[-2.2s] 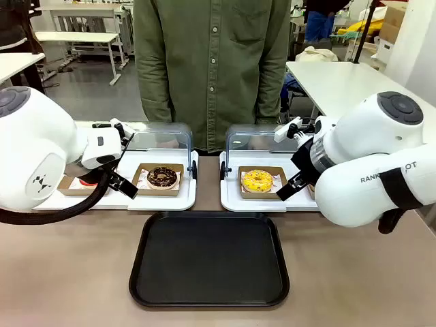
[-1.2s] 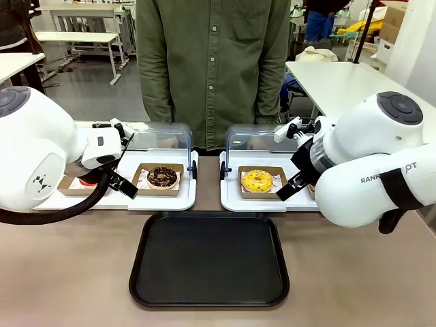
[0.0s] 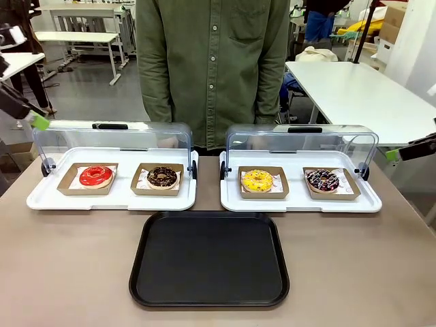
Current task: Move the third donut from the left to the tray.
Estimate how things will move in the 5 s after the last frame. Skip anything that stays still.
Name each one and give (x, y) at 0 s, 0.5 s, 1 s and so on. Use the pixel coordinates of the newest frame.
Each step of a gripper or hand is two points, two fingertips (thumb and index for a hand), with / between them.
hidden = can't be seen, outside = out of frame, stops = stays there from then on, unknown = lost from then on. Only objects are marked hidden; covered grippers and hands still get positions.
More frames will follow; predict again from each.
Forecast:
robot's left gripper: (49, 133)/(47, 122) (44, 137)/(43, 125) (20, 124)/(26, 113) outside/(11, 120) outside outside/(3, 117) stops
robot's right gripper: (412, 146)/(390, 154) (411, 147)/(389, 156) outside/(430, 108) outside outside outside stops

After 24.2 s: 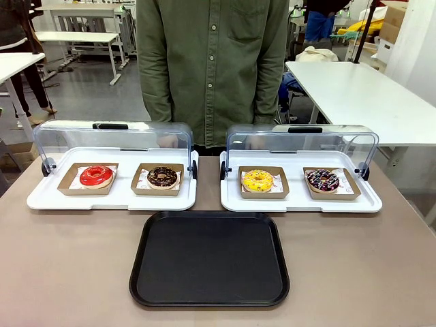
hand on the left: (176, 149)/(170, 156) (176, 149)/(170, 156) (176, 149)/(170, 156) (176, 149)/(170, 156) (176, 149)/(170, 156) (176, 149)/(170, 156) (176, 149)/(170, 157) (170, 149)/(163, 156) (161, 149)/(156, 156) (156, 149)/(150, 156) (158, 148)/(151, 156)
hand on the right: (247, 149)/(253, 157) (247, 149)/(253, 157) (247, 149)/(253, 157) (248, 149)/(254, 157) (251, 149)/(256, 156) (253, 149)/(258, 156) (267, 101)/(267, 118) (261, 111)/(263, 131) (255, 114)/(262, 131) stops

